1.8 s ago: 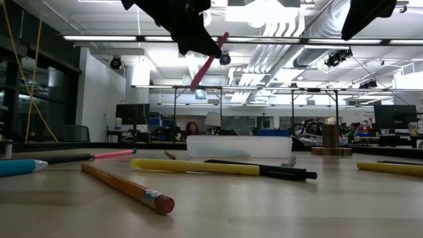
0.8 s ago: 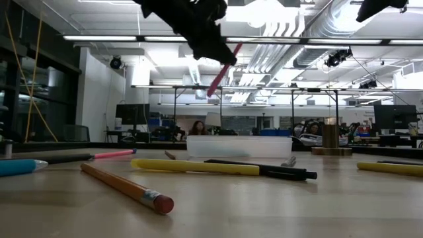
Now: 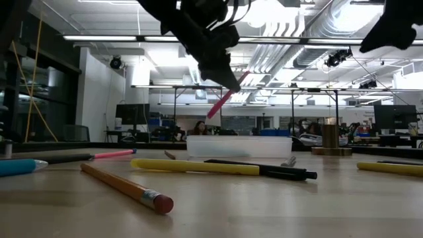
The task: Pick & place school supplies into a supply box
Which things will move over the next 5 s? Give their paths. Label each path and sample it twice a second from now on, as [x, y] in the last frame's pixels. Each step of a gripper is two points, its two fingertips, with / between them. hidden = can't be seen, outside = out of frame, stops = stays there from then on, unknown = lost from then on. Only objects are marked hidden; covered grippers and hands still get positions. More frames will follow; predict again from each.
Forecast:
pink marker pen: [228, 95] [230, 93] [239, 104] [237, 111] [235, 117] [233, 124] [235, 125] [237, 127] [238, 134] [238, 138] hidden
robot's left gripper: [237, 90]/[238, 89] [239, 88]/[240, 87] [247, 101]/[248, 101] [247, 107]/[247, 107] [244, 118]/[244, 118] [240, 124]/[240, 124] [242, 123]/[243, 123] [243, 130]/[244, 130] [244, 140]/[244, 140] stops
robot's right gripper: [362, 47]/[362, 50] [355, 49]/[354, 53] [353, 52]/[352, 56] [349, 52]/[348, 56] [347, 58]/[346, 62] [353, 53]/[351, 57] [352, 53]/[349, 57] stops

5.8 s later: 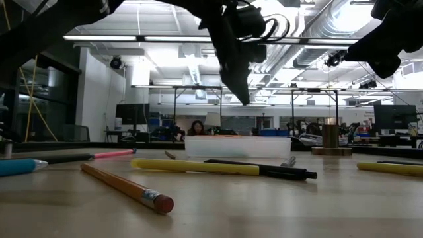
robot's left gripper: [243, 103]/[245, 102] [213, 93]/[215, 92] [210, 82]/[213, 80] [201, 82]/[204, 80] [188, 66]/[194, 64] [138, 63]/[145, 63] [126, 76]/[134, 76] [119, 105]/[127, 104] [116, 127]/[124, 126] [125, 128]/[133, 126] [122, 147]/[131, 146]
robot's right gripper: [348, 53]/[346, 57] [348, 54]/[346, 58] [351, 64]/[349, 67] [376, 73]/[371, 77] [381, 74]/[376, 78] stops

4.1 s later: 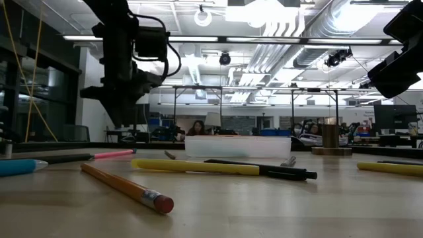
pink pencil with blue eraser: [114, 154] [114, 154] [117, 154] [119, 155] [119, 154] [119, 153] [120, 149] [128, 132] [159, 100] [198, 64] [215, 43]
black pen: [58, 159] [58, 159] [64, 160] stops
robot's left gripper: [120, 128]/[128, 126] [125, 128]/[133, 127] [122, 150]/[131, 150] [121, 158]/[129, 159] [124, 159]/[126, 159] [125, 159]/[126, 159] [132, 148]/[133, 148] [139, 132]/[141, 132] [174, 98]/[175, 96] [207, 61]/[207, 59] [218, 39]/[218, 37]
robot's right gripper: [384, 76]/[378, 80] [382, 76]/[376, 80] [382, 75]/[376, 79] [381, 72]/[375, 76] [380, 69]/[375, 74] [380, 68]/[374, 73] [376, 52]/[371, 58] [371, 27]/[366, 33] [371, 26]/[366, 33] [366, 3]/[360, 11] outside

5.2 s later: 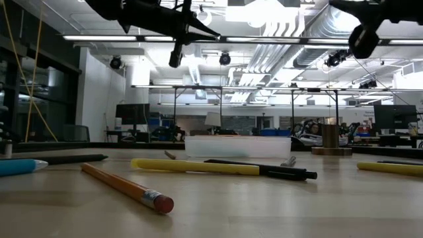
pink pencil with blue eraser: [219, 38] [222, 31] [224, 24] [224, 24] [225, 26] [226, 29] [226, 27] [226, 27] [224, 32] [224, 35] [224, 40]
robot's left gripper: [219, 38]/[220, 35] [222, 32]/[223, 30] [224, 24]/[225, 21] [224, 24]/[225, 21] [226, 28]/[226, 25] [227, 28]/[227, 26] [227, 26]/[228, 24] [228, 26]/[228, 24] [226, 32]/[227, 29] stops
robot's right gripper: outside/[329, 0] [283, 1]/[281, 7] [251, 8]/[250, 14] [237, 16]/[236, 25] [231, 12]/[230, 26] [226, 18]/[225, 37] [224, 21]/[224, 39] [213, 24]/[213, 41] [214, 28]/[214, 43] [214, 32]/[214, 41] [214, 37]/[214, 38]

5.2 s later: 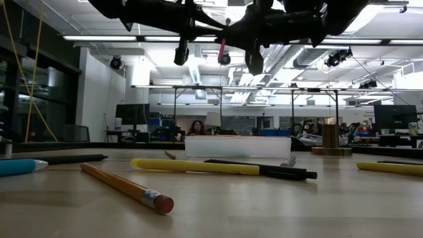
pink pencil with blue eraser: [223, 42] [223, 42] [223, 43] [224, 44] [224, 45] [225, 49] [226, 53] [228, 48] [227, 50] [226, 59] [222, 81]
robot's left gripper: [226, 30]/[227, 27] [226, 30]/[227, 27] [225, 36]/[228, 18] [205, 38]/[208, 15] [165, 48]/[172, 31] [135, 45]/[142, 28] [116, 44]/[120, 26] [116, 52]/[118, 32] [120, 62]/[121, 42] [119, 71]/[120, 51] [120, 71]/[120, 52]
robot's right gripper: [214, 38]/[214, 38] [214, 38]/[214, 38] [214, 39]/[214, 39] [215, 40]/[215, 40] [215, 42]/[215, 42] [216, 48]/[216, 48] [217, 55]/[217, 55] [219, 49]/[219, 49] [221, 45]/[221, 45] [216, 60]/[216, 60] [214, 84]/[214, 84]

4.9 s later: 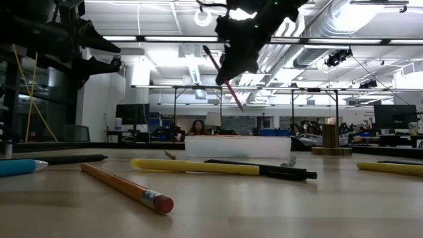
pink pencil with blue eraser: [223, 79] [217, 91] [223, 97] [229, 116] [229, 124] [228, 127] [231, 132] [235, 139] hidden hidden hidden
robot's right gripper: [216, 81]/[216, 81] [214, 97]/[214, 97] [222, 106]/[222, 106] [227, 124]/[227, 124] [232, 135]/[232, 135] [232, 137]/[232, 137] [234, 142]/[234, 142] [235, 152]/[235, 152] [233, 152]/[233, 152] [236, 149]/[236, 148] [226, 128]/[227, 128]

